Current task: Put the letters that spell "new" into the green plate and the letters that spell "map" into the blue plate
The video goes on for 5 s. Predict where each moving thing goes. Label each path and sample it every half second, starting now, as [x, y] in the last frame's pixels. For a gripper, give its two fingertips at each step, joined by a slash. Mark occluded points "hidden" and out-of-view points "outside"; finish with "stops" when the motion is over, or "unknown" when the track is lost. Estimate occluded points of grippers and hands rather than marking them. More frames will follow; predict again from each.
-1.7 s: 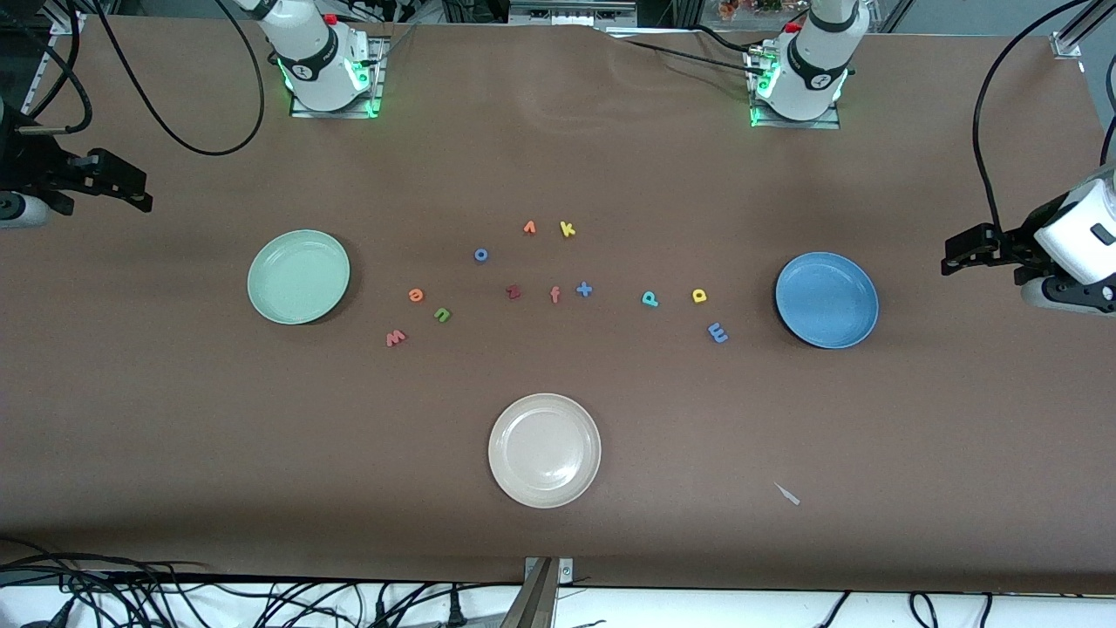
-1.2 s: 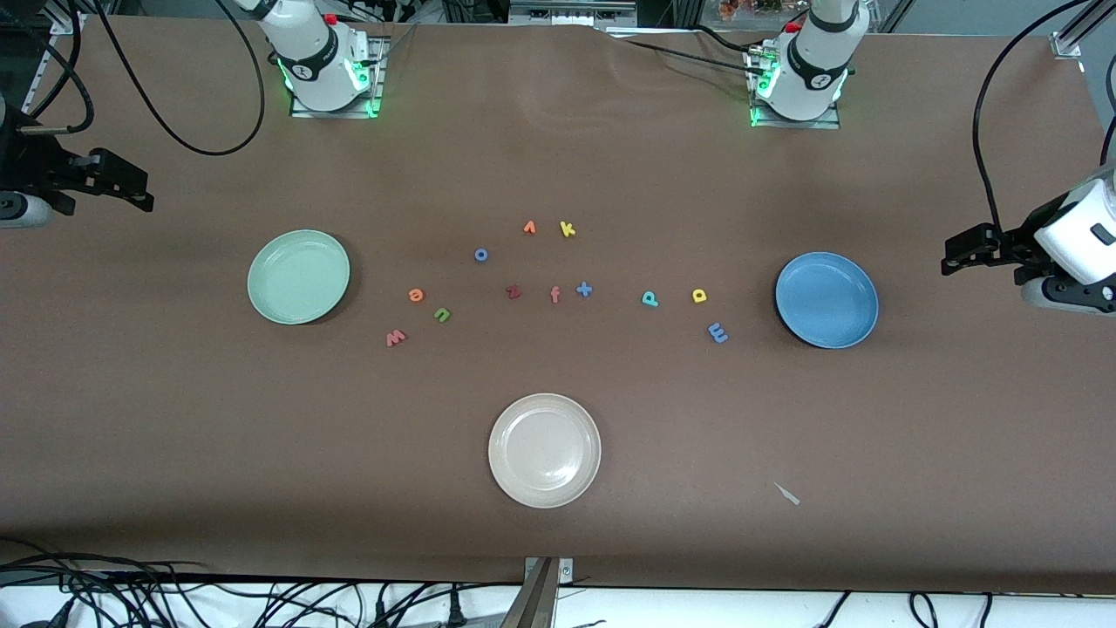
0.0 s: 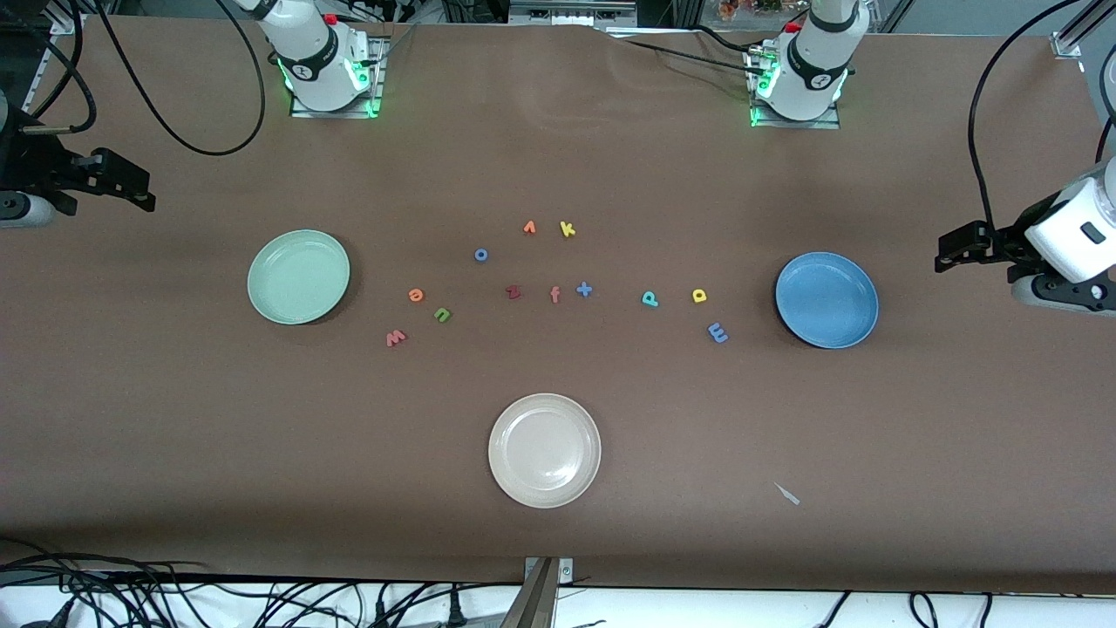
robot's left gripper: [937, 265]/[1004, 275] [922, 263]/[988, 275] [918, 257]/[983, 269] [910, 255]/[974, 267] [911, 255]/[974, 267] [908, 255]/[971, 267] [908, 255]/[970, 267] [880, 253]/[940, 266] [799, 279]/[853, 274] [756, 300]/[804, 286] [726, 321]/[765, 299]

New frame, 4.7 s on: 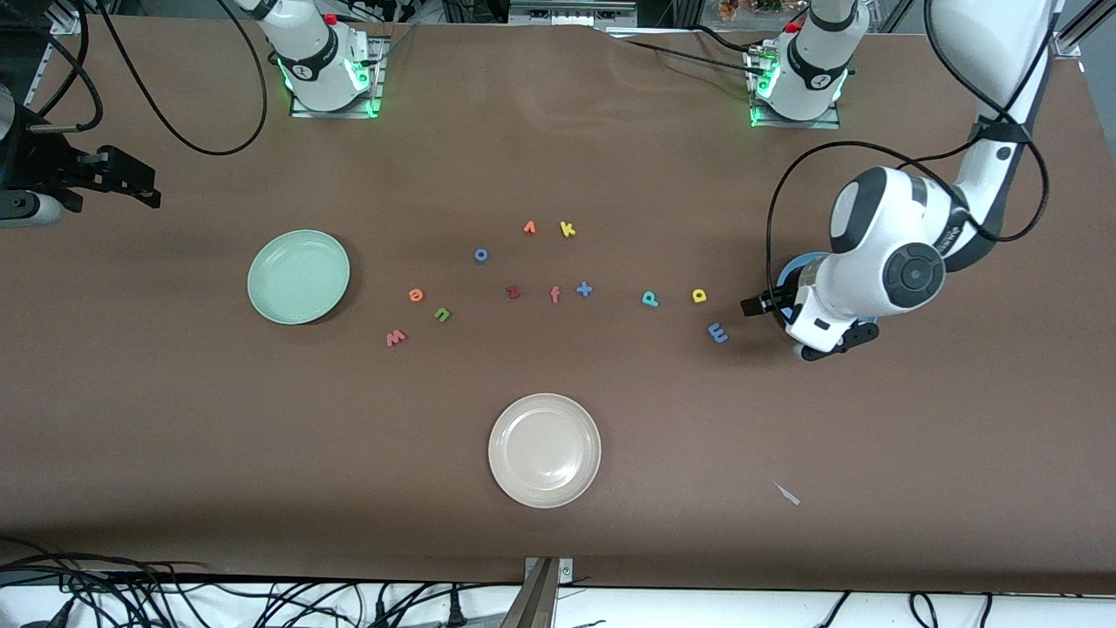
blue letter m: [717, 331] [717, 331] [717, 331] [717, 331] hidden hidden hidden hidden hidden hidden [849, 307]
robot's left gripper: [747, 305]/[792, 289] [714, 332]/[751, 308] [699, 338]/[730, 318] [702, 335]/[724, 321] [708, 333]/[718, 326] [718, 326]/[729, 320] [789, 294]/[803, 292] [835, 288]/[849, 288] [851, 301]/[865, 301] [803, 305]/[843, 305] [706, 291]/[751, 283]
robot's right gripper: [84, 206]/[155, 201] [85, 205]/[155, 201] [87, 206]/[158, 201] [87, 206]/[159, 201] [90, 206]/[161, 201] [92, 207]/[163, 202] [168, 247]/[231, 251] [289, 294]/[340, 313] [372, 312]/[403, 344] [378, 325]/[398, 355] [384, 328]/[397, 349]

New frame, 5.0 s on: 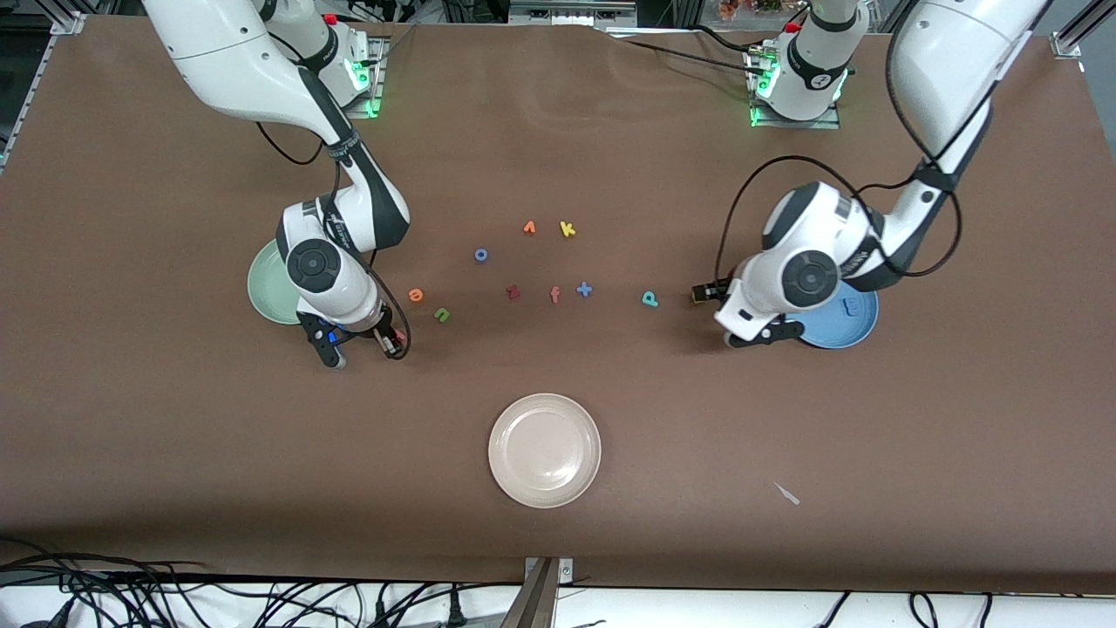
red letter w: [396, 337] [396, 337] [396, 337] hidden hidden hidden hidden hidden [317, 260] stops
robot's left gripper: [704, 291]/[749, 283] [670, 295]/[709, 286] [678, 293]/[708, 286] [685, 295]/[707, 290] [691, 295]/[704, 292] [768, 288]/[783, 287] [826, 292]/[840, 293] [820, 299]/[837, 299] [774, 293]/[821, 289] [673, 295]/[716, 278] [640, 302]/[673, 278]
robot's right gripper: [384, 328]/[397, 349] [387, 331]/[395, 344] [380, 330]/[386, 340] [319, 291]/[327, 300] [300, 255]/[308, 263] [292, 246]/[316, 270] [322, 248]/[353, 277] [383, 259]/[412, 285] [399, 277]/[424, 300] [406, 286]/[424, 303] [411, 299]/[419, 308]

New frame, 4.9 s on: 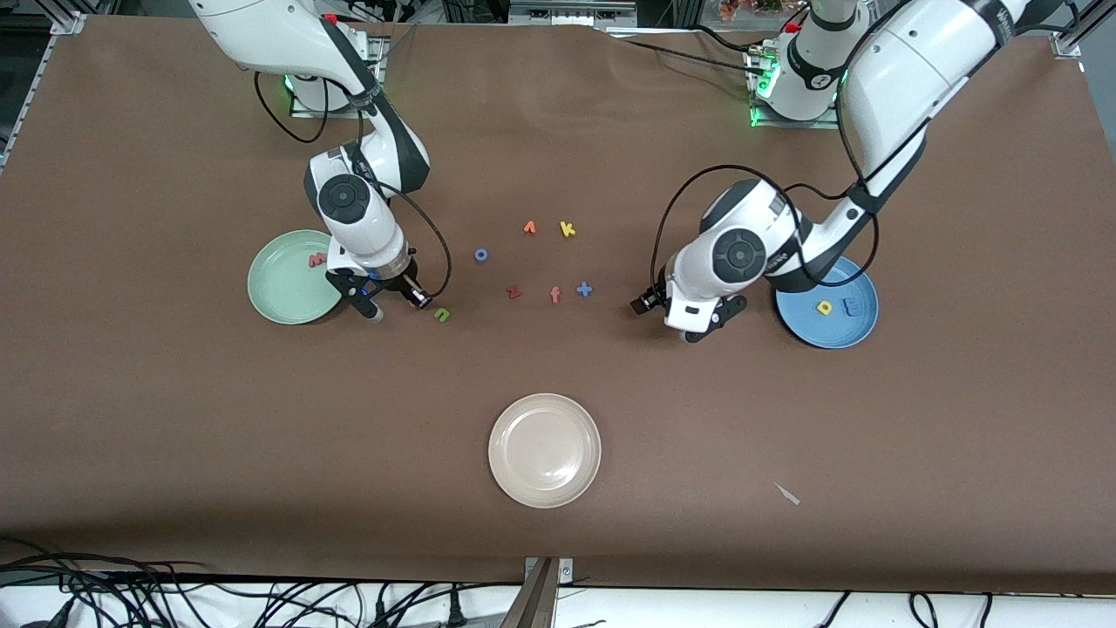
robot's left gripper: [641, 302]/[675, 278] [637, 304]/[663, 281] [637, 302]/[658, 283] [639, 301]/[654, 288] [640, 302]/[655, 289] [643, 307]/[659, 293] [648, 307]/[655, 300] [652, 307]/[655, 304] [682, 302]/[686, 299] [775, 298]/[780, 296] [805, 300]/[810, 300]
robot's right gripper: [412, 298]/[420, 306] [353, 294]/[364, 303] [281, 278]/[292, 284] [267, 268]/[298, 286] [324, 276]/[361, 301] [395, 286]/[435, 308] [416, 302]/[453, 321] [423, 308]/[449, 322] [432, 314]/[443, 320] [402, 311]/[414, 316] [312, 292]/[325, 296]

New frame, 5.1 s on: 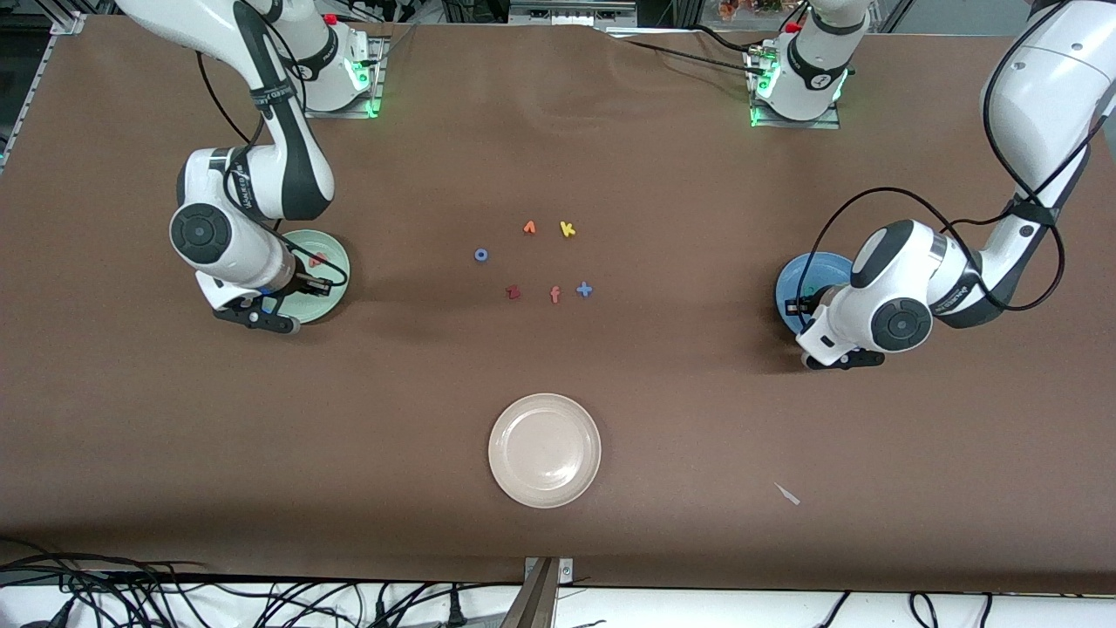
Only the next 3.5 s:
robot's left gripper: [804, 301]/[810, 300] [798, 306]/[818, 305] [800, 314]/[852, 311] [817, 306]/[876, 303] [834, 291]/[899, 294] [868, 280]/[931, 283] [855, 295]/[915, 298] [850, 302]/[910, 305]
robot's right gripper: [304, 289]/[317, 292] [304, 282]/[318, 286] [282, 282]/[324, 292] [222, 262]/[280, 265] [163, 237]/[231, 237] [111, 232]/[177, 234] [113, 202]/[181, 202] [111, 203]/[178, 203]

